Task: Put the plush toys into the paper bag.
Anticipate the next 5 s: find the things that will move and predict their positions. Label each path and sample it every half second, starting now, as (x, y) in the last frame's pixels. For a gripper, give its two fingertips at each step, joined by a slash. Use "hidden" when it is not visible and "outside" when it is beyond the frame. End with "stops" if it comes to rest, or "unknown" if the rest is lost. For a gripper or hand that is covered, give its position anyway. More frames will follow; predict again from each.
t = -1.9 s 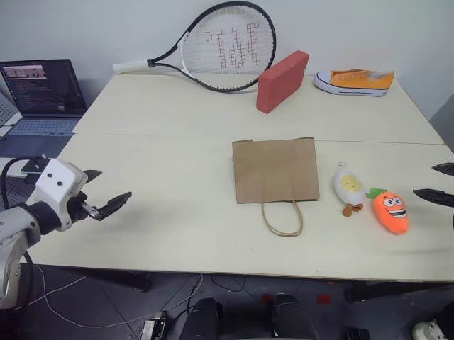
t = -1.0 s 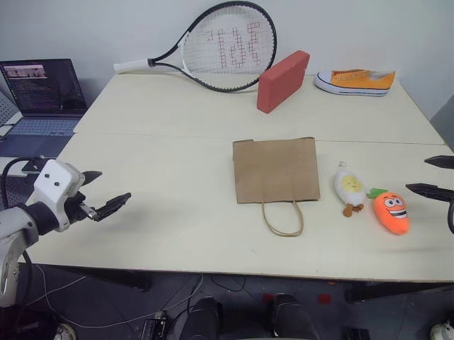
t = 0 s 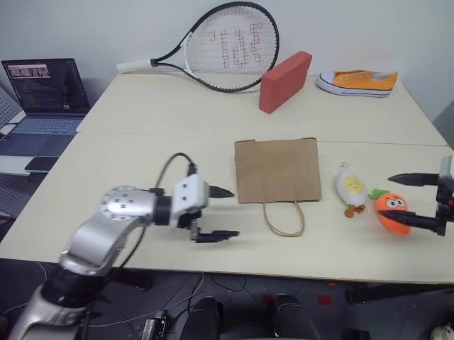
brown paper bag: (277, 172) (277, 172) (277, 172) (279, 169) (281, 165) (280, 163) (278, 161) (277, 159) (277, 156) (280, 159) (283, 165)
left gripper: (235, 195)/(239, 233) (275, 209)/(275, 244) (296, 223)/(295, 234) (302, 206)/(302, 208) (308, 174)/(307, 176) (308, 144)/(307, 146) (304, 105)/(304, 108) (306, 83)/(306, 86) (313, 98)/(313, 101) (321, 113)/(321, 115) (322, 126)/(321, 128)
right gripper: (387, 178)/(377, 212) (362, 220)/(353, 257) (356, 233)/(346, 271) (331, 218)/(323, 245) (292, 195)/(288, 201) (283, 187)/(280, 189) (280, 185)/(277, 186) (279, 184)/(276, 186) (280, 177)/(276, 179) (303, 164)/(295, 173) (356, 176)/(339, 193)

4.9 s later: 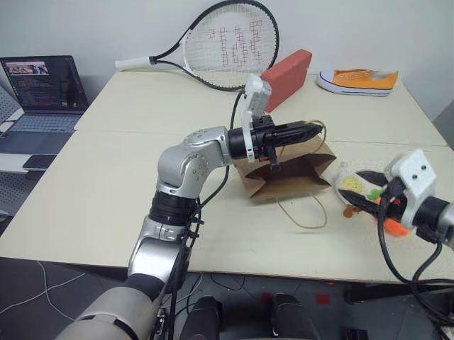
white egg plush toy: (351, 190) (350, 186) (354, 178) (355, 191) (329, 199) (299, 187) (280, 181) (278, 183) (277, 185) (277, 189) (277, 191)
left gripper: (323, 127)/(322, 129) (319, 120)/(319, 123) (317, 132)/(316, 135) (315, 140)/(314, 142) (319, 142)/(318, 144) (322, 141)/(322, 143) (324, 141)/(323, 143) (325, 142)/(324, 144) (327, 144)/(327, 146) (330, 141)/(329, 143) (329, 140)/(328, 143)
right gripper: (355, 173)/(338, 191) (360, 187)/(343, 203) (360, 182)/(354, 188) (366, 193)/(361, 200) (346, 199)/(336, 205) (311, 186)/(303, 192) (295, 176)/(281, 183) (318, 182)/(295, 198) (370, 196)/(347, 218) (395, 211)/(374, 219) (399, 215)/(387, 217)

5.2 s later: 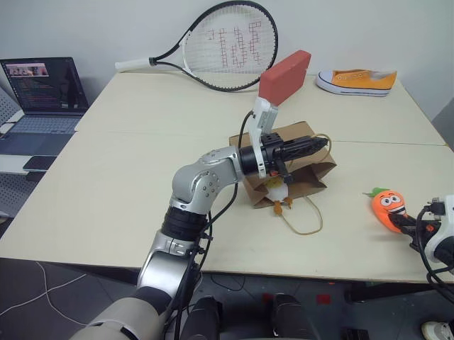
orange carrot plush toy: (389, 209) (337, 201) (299, 185) (295, 174) (297, 175) (296, 174) (294, 173) (292, 173) (289, 173) hidden (291, 170)
right gripper: (396, 214)/(388, 215) (346, 207)/(339, 210) (304, 188)/(299, 191) (295, 173)/(289, 176) (307, 165)/(286, 174) (301, 169)/(286, 176) (296, 173)/(286, 178) (297, 172)/(292, 175) (290, 190)/(285, 193) (280, 181)/(276, 184) (302, 184)/(295, 190)

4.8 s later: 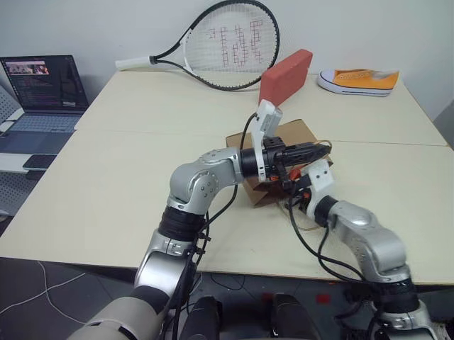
brown paper bag: (279, 162) (279, 162) (278, 162) (278, 161) (277, 154) (282, 166) (291, 170) (296, 167) (297, 164) stops
white egg plush toy: hidden (271, 179) (269, 178) (268, 178) (262, 168) (268, 174) hidden (288, 173) stops
orange carrot plush toy: (292, 170) (290, 169) (289, 168) (287, 166) (287, 159) (290, 169) hidden hidden hidden hidden hidden
left gripper: (331, 147)/(331, 149) (331, 142)/(330, 144) (326, 136)/(326, 138) (322, 130)/(321, 132) (312, 123)/(311, 125) (305, 98)/(304, 101) (308, 96)/(307, 99) (305, 91)/(311, 98) (275, 96)/(287, 109) (255, 128)/(270, 144) (258, 149)/(274, 167)
right gripper: (288, 183)/(283, 187) (324, 185)/(313, 194) (320, 191)/(312, 197) (316, 197)/(311, 201) (315, 188)/(313, 190) (343, 150)/(342, 153) (343, 130)/(341, 133) (345, 120)/(344, 123) (367, 118)/(354, 125) (372, 140)/(357, 162) (364, 157)/(352, 188)

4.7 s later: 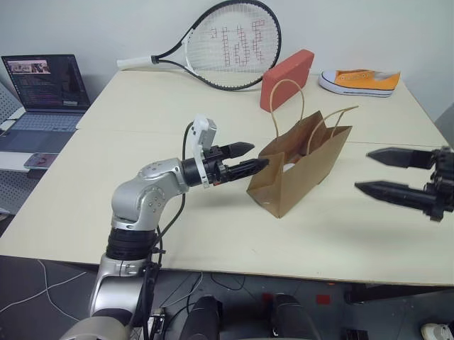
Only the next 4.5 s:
brown paper bag: (298, 164) (299, 164) (301, 164) (304, 164) (307, 164) (309, 168) (311, 182) (311, 190) stops
left gripper: (255, 146)/(270, 161) (260, 152)/(277, 171) (265, 157)/(284, 180) (272, 161)/(291, 183) (278, 160)/(296, 177) (284, 167)/(287, 170) (275, 165)/(277, 168) (268, 171)/(274, 184) (251, 165)/(253, 191) (193, 162)/(201, 191)
right gripper: (366, 154)/(354, 184) (362, 159)/(351, 191) (358, 164)/(348, 198) (353, 169)/(343, 205) (345, 174)/(334, 213) (347, 176)/(334, 215) (367, 190)/(355, 232) (369, 195)/(356, 238) (367, 186)/(354, 226) (409, 166)/(397, 204)

